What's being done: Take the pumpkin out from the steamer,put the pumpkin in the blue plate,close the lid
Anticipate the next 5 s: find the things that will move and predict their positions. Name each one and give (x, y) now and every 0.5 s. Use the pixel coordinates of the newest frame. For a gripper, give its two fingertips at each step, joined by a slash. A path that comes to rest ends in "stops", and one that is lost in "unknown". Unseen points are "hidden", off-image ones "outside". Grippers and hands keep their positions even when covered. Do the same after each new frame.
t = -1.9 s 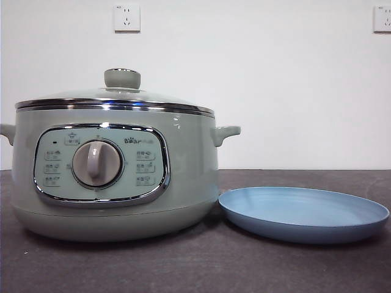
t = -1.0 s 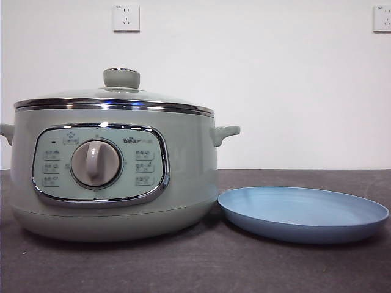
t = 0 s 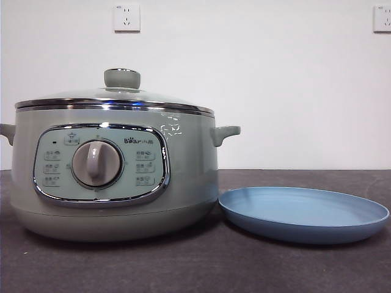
glass steamer lid: (116, 99) (116, 99) (116, 99) (116, 99) (116, 99) (116, 99) (113, 86) (105, 26) hidden hidden hidden
left gripper: outside outside outside (103, 60)/(141, 41) (107, 81)/(148, 72) (113, 83)/(142, 82) (109, 67)/(137, 67) outside outside outside outside
right gripper: outside outside outside outside outside outside outside outside (212, 20)/(241, 49) (141, 103)/(188, 116) (100, 156)/(150, 158)

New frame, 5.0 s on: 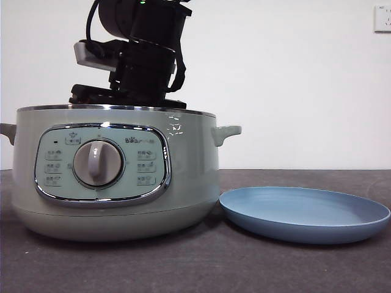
glass steamer lid: hidden hidden hidden hidden hidden (82, 5) (110, 61) (118, 99) stops
small orange pumpkin: hidden (214, 35) (367, 55) (328, 141) (306, 194) (307, 198) stops
left gripper: outside outside outside outside outside outside (110, 36)/(138, 37) (113, 82)/(143, 81) (98, 61)/(141, 50) outside outside
right gripper: (96, 162)/(146, 164) (188, 37)/(240, 36) (339, 69)/(390, 62) (298, 150)/(354, 144) (272, 197)/(334, 192) (267, 133)/(327, 140) (289, 31)/(350, 49) (292, 26)/(353, 44) (292, 25)/(353, 43) outside (345, 47)/(390, 46)

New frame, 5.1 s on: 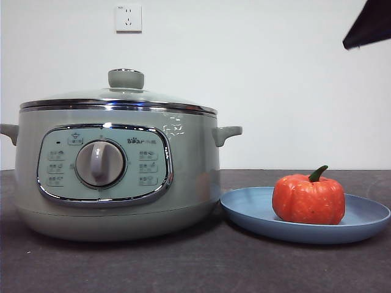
right gripper: (345, 47)/(390, 46) (358, 69)/(390, 68) (360, 73)/(390, 72) (360, 73)/(390, 72) (360, 73)/(390, 72) outside outside outside outside outside outside

